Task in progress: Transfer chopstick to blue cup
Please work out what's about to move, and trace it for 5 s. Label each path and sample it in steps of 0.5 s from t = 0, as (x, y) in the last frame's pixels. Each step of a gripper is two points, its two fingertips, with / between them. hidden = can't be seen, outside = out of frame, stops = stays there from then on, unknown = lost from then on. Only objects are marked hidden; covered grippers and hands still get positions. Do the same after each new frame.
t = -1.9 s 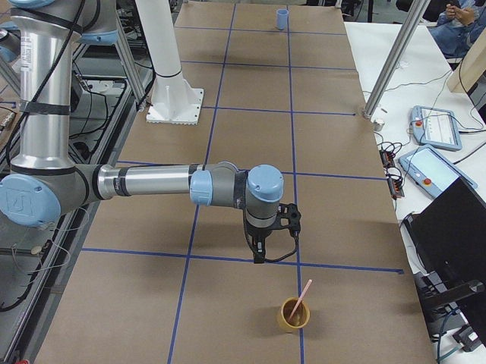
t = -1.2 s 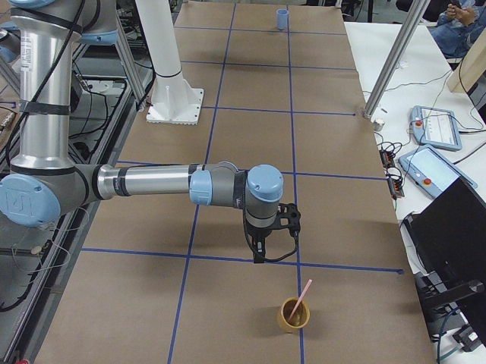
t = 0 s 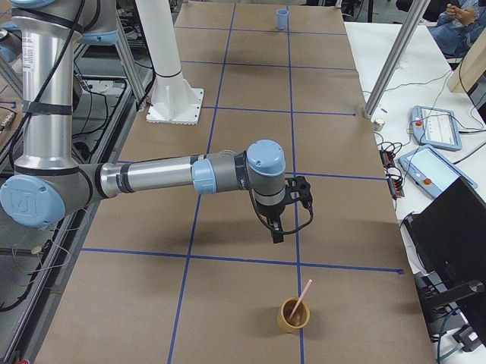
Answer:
right gripper: (279, 242)/(277, 234) (283, 231)/(282, 223) (288, 220)/(287, 212) stops

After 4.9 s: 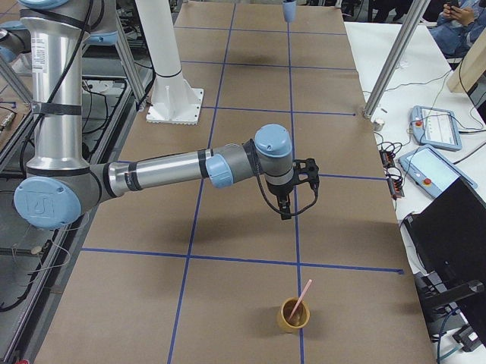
blue cup: (289, 11) (281, 39) (272, 68) (266, 86) (262, 95) (262, 98) stops
left gripper: (289, 3)/(289, 1) (281, 32)/(281, 30) (272, 61)/(272, 58) (265, 79)/(265, 77) (261, 88)/(261, 86) (261, 92)/(261, 89) (261, 96)/(261, 93) (264, 85)/(263, 81) (267, 72)/(266, 68) (276, 46)/(275, 42) (285, 20)/(285, 17)
right gripper: (286, 219)/(286, 212) (283, 222)/(282, 214) (279, 225)/(279, 217) (277, 226)/(277, 219) (276, 227)/(276, 219) (276, 227)/(276, 220) (276, 227)/(276, 220) (276, 227)/(276, 220) (276, 228)/(276, 220) (273, 232)/(273, 224) (270, 236)/(270, 228)

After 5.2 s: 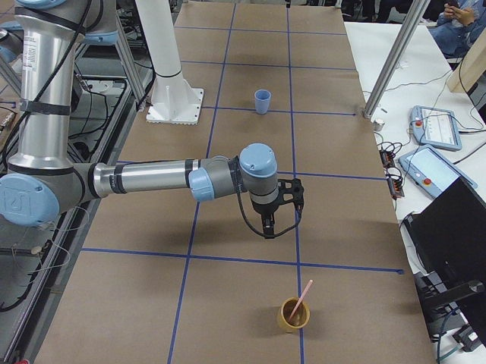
right gripper: (269, 238)/(269, 230) (267, 253)/(267, 245) (281, 270)/(281, 262) (305, 289)/(304, 280) (315, 297)/(313, 288) (318, 302)/(314, 291) (321, 305)/(316, 294) (320, 308)/(315, 296) (320, 309)/(315, 298) (322, 308)/(317, 297) (325, 307)/(319, 297)

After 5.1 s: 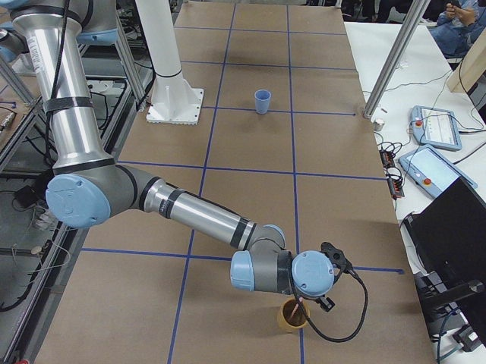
pink chopstick: (299, 301) (299, 301) (300, 300) (300, 299) (304, 293) (312, 279) (320, 265) (318, 214) (305, 168) (292, 121) (283, 93)
right gripper: (325, 307)/(320, 297) (322, 304)/(318, 294) (323, 298)/(319, 291) (323, 292)/(320, 287) (326, 282)/(323, 277) (331, 264)/(329, 261) (337, 247)/(335, 244) (331, 197)/(329, 194) (315, 150)/(313, 147) (300, 103)/(298, 100) (291, 74)/(289, 72)

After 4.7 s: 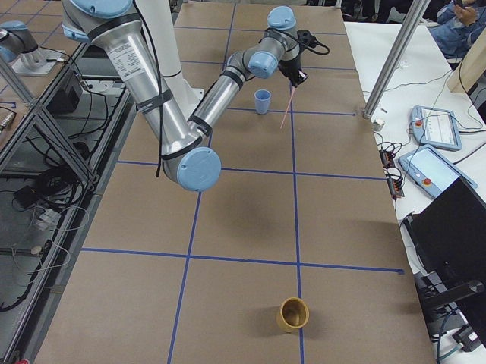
pink chopstick: (288, 105) (281, 86) (274, 67) (273, 64) (275, 75) (274, 82) (272, 88) stops
right gripper: (295, 86)/(292, 84) (289, 68)/(287, 66) (284, 49)/(282, 47) (283, 46)/(280, 44) (285, 57)/(282, 56) (282, 62)/(278, 60) (279, 67)/(274, 64) (282, 71)/(277, 67) (293, 73)/(292, 68) (305, 76)/(307, 70) (314, 128)/(318, 123)

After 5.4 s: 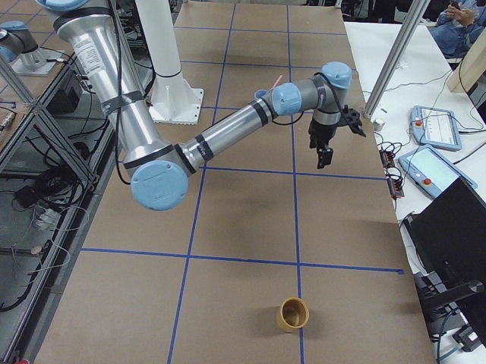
right gripper: (320, 168)/(327, 164) (281, 233)/(286, 229) (257, 260)/(259, 253) (251, 266)/(252, 258) (250, 267)/(251, 259) stops

